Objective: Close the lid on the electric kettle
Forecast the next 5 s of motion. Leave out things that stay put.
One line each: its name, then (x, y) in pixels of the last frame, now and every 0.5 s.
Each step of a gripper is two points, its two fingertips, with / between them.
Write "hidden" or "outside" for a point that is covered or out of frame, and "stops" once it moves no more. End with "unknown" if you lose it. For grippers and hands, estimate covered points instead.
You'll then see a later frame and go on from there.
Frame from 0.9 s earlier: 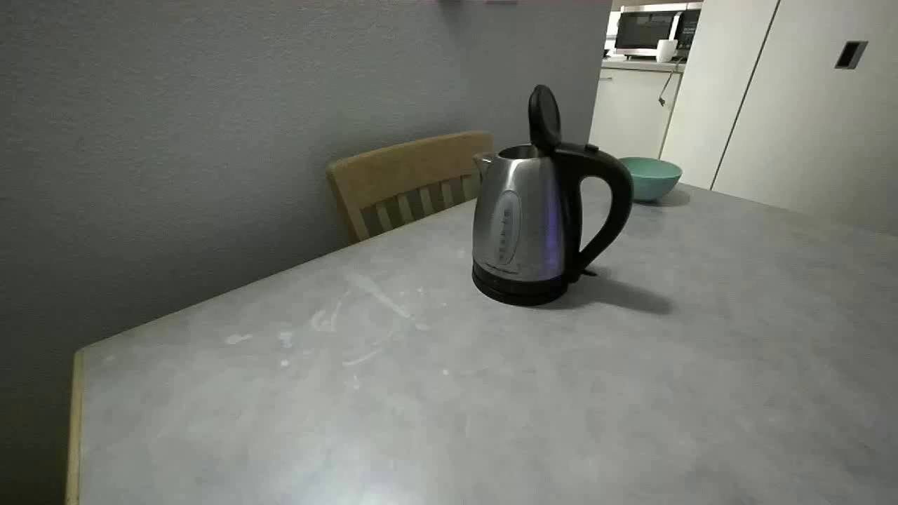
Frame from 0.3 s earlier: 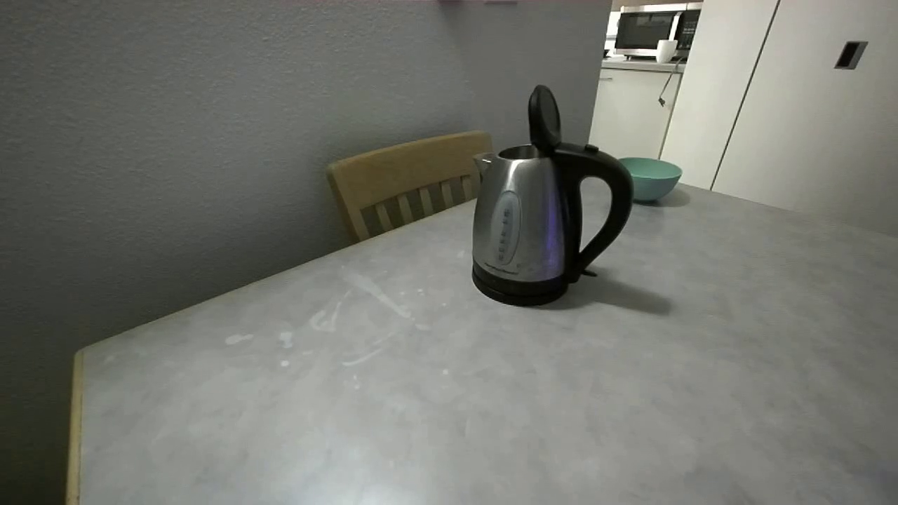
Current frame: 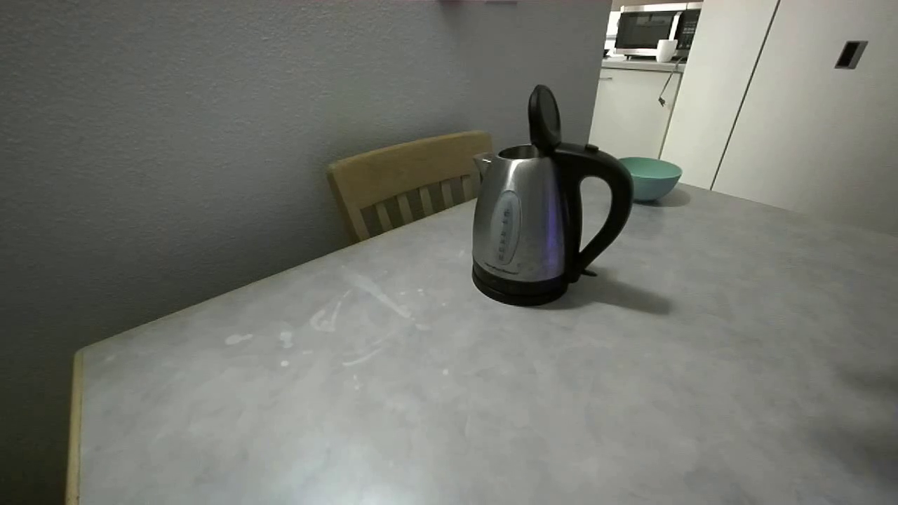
black kettle lid: (544, 119) (544, 119) (544, 119) (544, 119) (544, 119) (541, 121) (536, 128) (531, 137) (527, 146) (530, 147) (540, 142)
gripper: outside (648, 15)/outside (633, 67)/(573, 30) (648, 64)/(586, 29) (619, 112)/(583, 97) (542, 118)/(542, 118) (528, 105)/(528, 105) (536, 99)/(536, 98) (517, 143)/(517, 143) (514, 143)/(513, 143) (526, 137)/(526, 137)

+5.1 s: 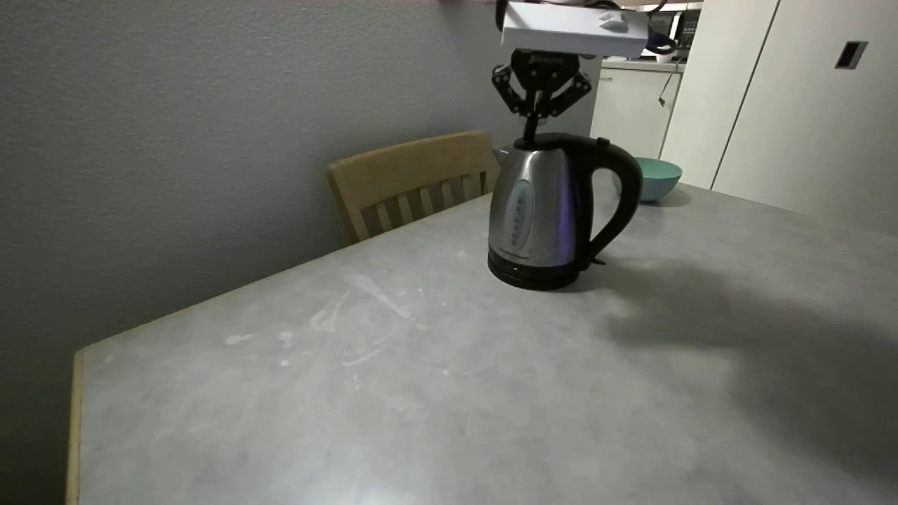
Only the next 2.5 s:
gripper: (526, 137)/(526, 137) (523, 140)/(522, 140) (533, 127)/(533, 127) (578, 139)/(578, 139) (605, 139)/(572, 148) (623, 133)/(548, 149)

